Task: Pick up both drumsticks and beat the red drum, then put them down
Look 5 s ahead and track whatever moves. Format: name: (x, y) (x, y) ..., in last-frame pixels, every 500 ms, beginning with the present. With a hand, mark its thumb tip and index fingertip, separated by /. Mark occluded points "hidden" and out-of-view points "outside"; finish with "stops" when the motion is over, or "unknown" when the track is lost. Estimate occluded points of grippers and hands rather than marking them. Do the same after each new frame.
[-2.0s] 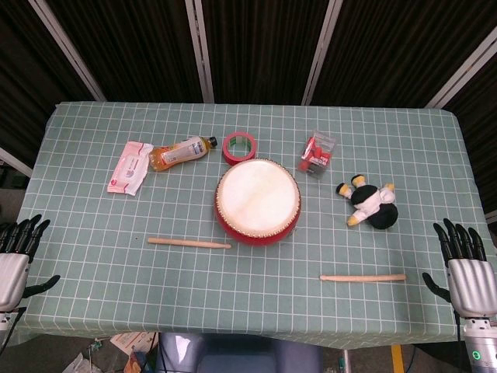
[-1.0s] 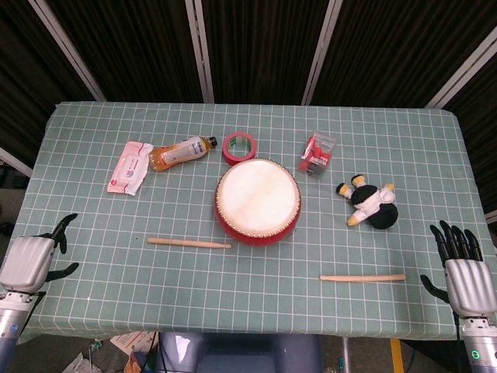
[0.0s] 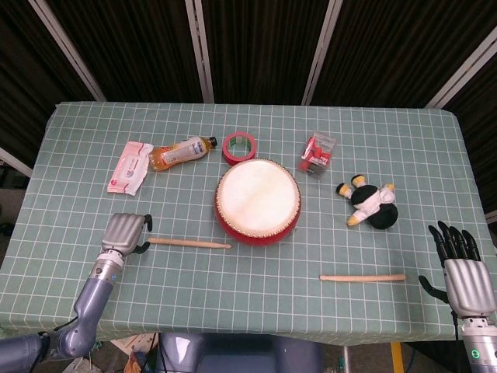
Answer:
wooden drumstick: (189, 243) (189, 243) (191, 242) (179, 230) (154, 223) (133, 223) (128, 224) (127, 224) (126, 223) (125, 222) (130, 211)
wooden drumstick: (363, 278) (363, 278) (363, 278) (363, 278) (363, 278) (363, 278) (363, 278) (363, 278) (363, 278) (356, 273) (368, 245)
left robot hand: (148, 242)/(150, 229) (161, 244)/(162, 232) (169, 243)/(169, 235) (154, 232)/(154, 224) (127, 226)/(127, 217) (106, 227)/(105, 219) (101, 229)/(101, 221) (101, 229)/(100, 221) (100, 228)/(100, 221) (100, 228)/(99, 219) (102, 216)/(102, 207)
right robot hand: (420, 277)/(429, 226) (420, 277)/(430, 226) (419, 277)/(429, 226) (417, 277)/(424, 226) (400, 276)/(404, 248) (382, 279)/(383, 268) (379, 282)/(380, 272) (383, 283)/(384, 272) (386, 283)/(387, 273) (381, 280)/(383, 271) (394, 258)/(398, 249)

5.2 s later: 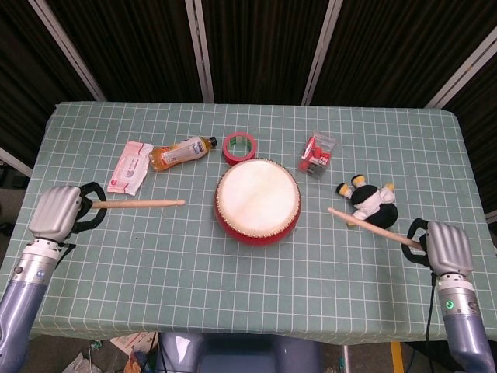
wooden drumstick: (133, 204) (148, 178) (160, 159) (173, 153) (175, 146) (171, 147) (171, 153) (198, 155) (225, 169) (218, 179) (212, 143)
wooden drumstick: (378, 231) (372, 204) (349, 200) (331, 202) (321, 189) (313, 195) (335, 205) (367, 176) (388, 179) (392, 179) (368, 179)
left robot hand: (104, 208)/(104, 200) (116, 179)/(117, 170) (130, 162)/(130, 153) (143, 155)/(144, 146) (145, 150)/(146, 141) (141, 150)/(141, 142) (142, 155)/(143, 146) (168, 155)/(169, 146) (197, 168)/(198, 160) (192, 179)/(194, 171) (181, 146)/(182, 137)
right robot hand: (404, 246)/(409, 237) (398, 219)/(404, 211) (374, 215)/(378, 206) (357, 215)/(360, 205) (345, 203)/(350, 194) (339, 207)/(342, 197) (363, 216)/(364, 206) (388, 193)/(394, 184) (404, 196)/(412, 188) (408, 197)/(416, 189) (388, 196)/(394, 187)

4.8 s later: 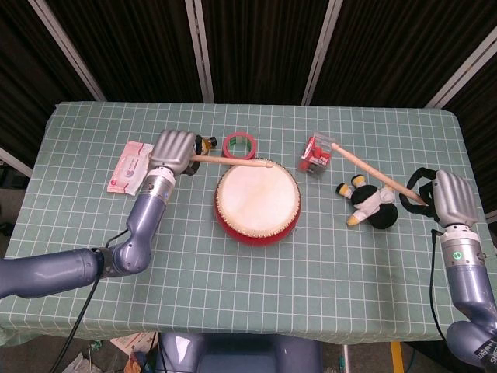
wooden drumstick: (227, 161) (189, 117) (169, 124) (170, 127) (209, 137) (244, 157) (220, 194) (222, 176) (185, 201) (174, 228) (186, 248)
wooden drumstick: (384, 178) (342, 180) (317, 205) (339, 183) (372, 179) (386, 180) (388, 182) (391, 191) (385, 221) (379, 263) (370, 275)
left robot hand: (197, 162)/(199, 153) (157, 122)/(157, 113) (140, 128)/(139, 119) (141, 131)/(141, 122) (178, 138)/(179, 129) (213, 156)/(215, 148) (192, 197)/(193, 188) (191, 172)/(193, 163) (155, 200)/(157, 191) (145, 227)/(148, 219) (159, 245)/(161, 237)
right robot hand: (401, 196)/(408, 187) (368, 196)/(372, 186) (347, 214)/(349, 205) (370, 194)/(372, 183) (397, 195)/(402, 187) (407, 196)/(413, 188) (408, 197)/(415, 190) (412, 207)/(418, 200) (411, 235)/(415, 227) (408, 272)/(410, 263) (398, 282)/(399, 272)

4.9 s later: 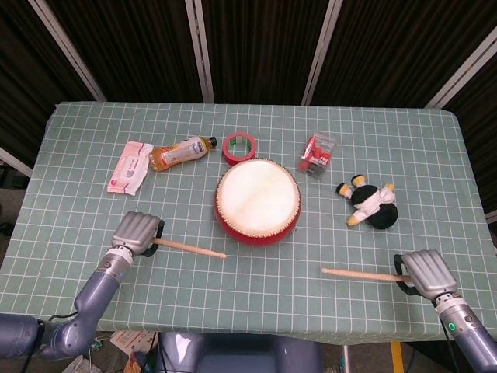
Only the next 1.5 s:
wooden drumstick: (183, 247) (195, 250) stops
wooden drumstick: (371, 276) (365, 270) (364, 261) (363, 256)
left robot hand: (156, 245)/(158, 236) (169, 248)/(171, 239) (164, 262)/(175, 226) (145, 255)/(152, 206)
right robot hand: (399, 283)/(400, 274) (394, 277)/(395, 268) (400, 281)/(388, 250) (412, 270)/(406, 228)

